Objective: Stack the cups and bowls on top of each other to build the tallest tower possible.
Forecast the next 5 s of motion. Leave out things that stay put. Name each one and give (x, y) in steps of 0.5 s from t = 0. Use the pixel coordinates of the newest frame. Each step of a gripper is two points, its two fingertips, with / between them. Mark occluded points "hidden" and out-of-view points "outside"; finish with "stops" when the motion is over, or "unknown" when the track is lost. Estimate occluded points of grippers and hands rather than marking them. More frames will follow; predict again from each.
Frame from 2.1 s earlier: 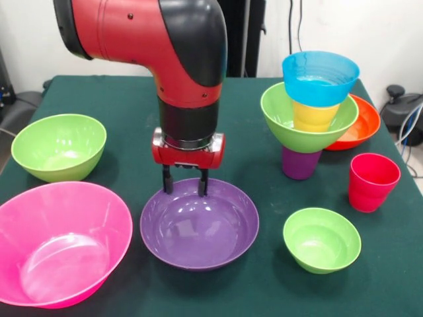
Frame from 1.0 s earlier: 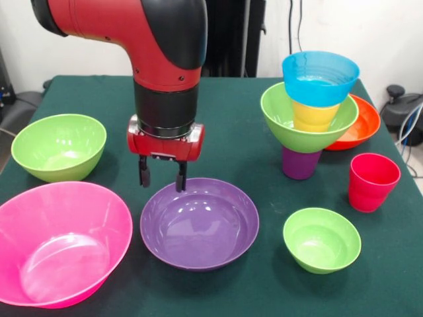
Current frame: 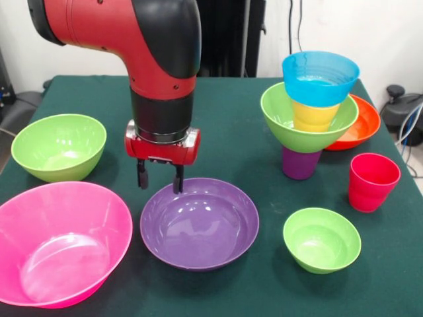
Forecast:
purple bowl: (200, 225) (194, 211) (188, 184) (197, 175) (200, 178) (202, 182) (202, 182) (202, 182) (205, 181) (215, 181) (222, 182)
gripper: (175, 192)/(150, 188) (175, 196)/(152, 192) (171, 197)/(157, 195) (159, 200)/(159, 200) (156, 199)/(156, 199) (161, 198)/(136, 194) (162, 200)/(137, 195) (170, 201)/(146, 197) (180, 194)/(157, 192) (185, 199)/(163, 197) (186, 194)/(183, 193)

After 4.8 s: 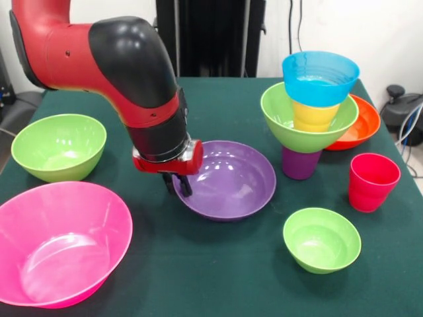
purple bowl: (224, 181) (219, 183) (192, 149) (184, 127) (200, 96) (239, 50) (297, 18) (344, 11) (344, 10) (337, 13) (327, 22)
gripper: (183, 197)/(179, 197) (186, 188)/(184, 188) (150, 145)/(150, 145) (118, 121)/(118, 121) (144, 103)/(144, 103) (176, 66)/(176, 66) (238, 37)/(238, 37) (280, 31)/(280, 31) (296, 21)/(296, 21) (291, 22)/(291, 22) (278, 31)/(278, 31)

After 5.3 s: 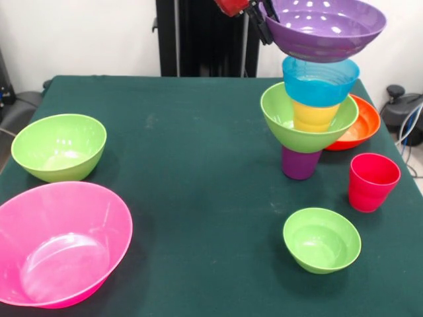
purple bowl: (323, 27) (323, 28) (325, 30) (327, 34) (325, 38) (321, 42) (321, 43) (324, 46) (324, 48) (323, 51) (323, 52)
gripper: (278, 37)/(278, 37) (279, 38)/(279, 38) (279, 40)/(279, 40) (284, 47)/(284, 47) (283, 51)/(283, 51) (279, 54)/(279, 54) (280, 55)/(280, 55) (283, 57)/(283, 57) (283, 59)/(283, 59) (282, 60)/(282, 60) (294, 52)/(270, 68)

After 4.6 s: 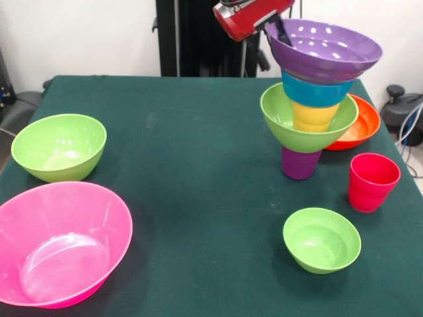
gripper: (282, 60)/(282, 60) (294, 53)/(270, 68) (294, 52)/(271, 68) (295, 54)/(271, 69) (295, 54)/(271, 70) (303, 44)/(279, 61) (313, 29)/(286, 47) (311, 24)/(285, 42) (296, 8)/(269, 26) outside/(214, 9) (192, 24)/(159, 37)

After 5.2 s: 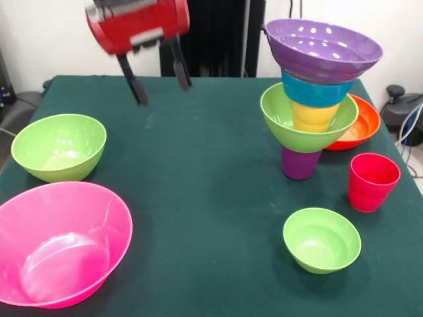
gripper: (185, 83)/(153, 94) (214, 137)/(184, 147) (267, 152)/(234, 162) (250, 144)/(213, 151) (245, 120)/(205, 126) (300, 94)/(261, 101) (333, 84)/(295, 91) (339, 92)/(303, 96) (352, 96)/(316, 99) (363, 109)/(328, 112) (357, 122)/(324, 124)

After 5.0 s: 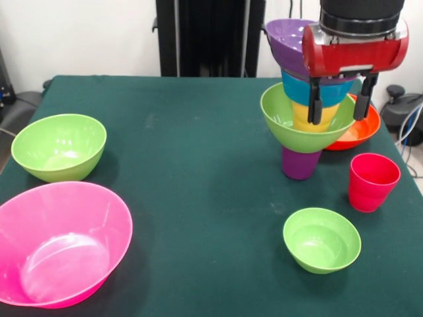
gripper: (357, 121)/(324, 124) (349, 128)/(317, 130) (347, 138)/(317, 140) (386, 126)/(356, 129) outside/(410, 106) outside/(406, 108) (411, 124)/(382, 123) (405, 135)/(378, 134) (410, 135)/(383, 134) (394, 145)/(367, 143) (387, 153)/(361, 151)

